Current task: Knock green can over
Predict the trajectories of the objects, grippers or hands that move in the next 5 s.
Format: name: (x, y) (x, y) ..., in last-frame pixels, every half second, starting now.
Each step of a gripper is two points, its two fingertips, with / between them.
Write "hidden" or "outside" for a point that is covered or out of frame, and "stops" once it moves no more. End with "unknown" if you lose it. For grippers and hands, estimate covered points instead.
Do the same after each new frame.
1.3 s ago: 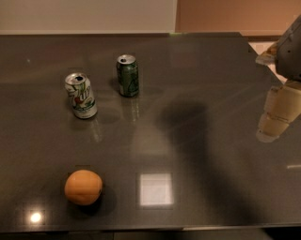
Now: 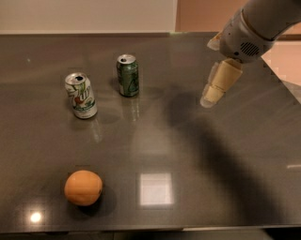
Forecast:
green soda can: (128, 76) (128, 76) (128, 76) (128, 76) (128, 76) (126, 77) (127, 75) (130, 69) (141, 67) (156, 69) (169, 77)
robot gripper: (206, 104)/(210, 45) (176, 97)/(186, 45) (151, 93)/(165, 47) (132, 90)/(148, 49) (120, 90)/(136, 53) (117, 84)/(128, 62) (118, 79)/(127, 63) (121, 74)/(129, 58) (133, 74)/(140, 57) (150, 77)/(155, 58) (164, 87)/(167, 66)

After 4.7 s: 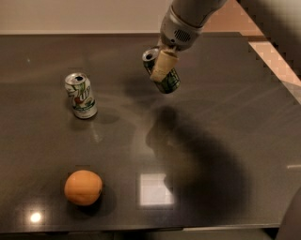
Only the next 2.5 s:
green soda can: (161, 70) (171, 82) (179, 94) (180, 103) (183, 108) (173, 110)
robot gripper: (155, 79)/(159, 59) (167, 91)/(169, 70) (175, 104)/(176, 82) (177, 114)/(178, 91) (178, 120)/(178, 96) (179, 126)/(179, 89)

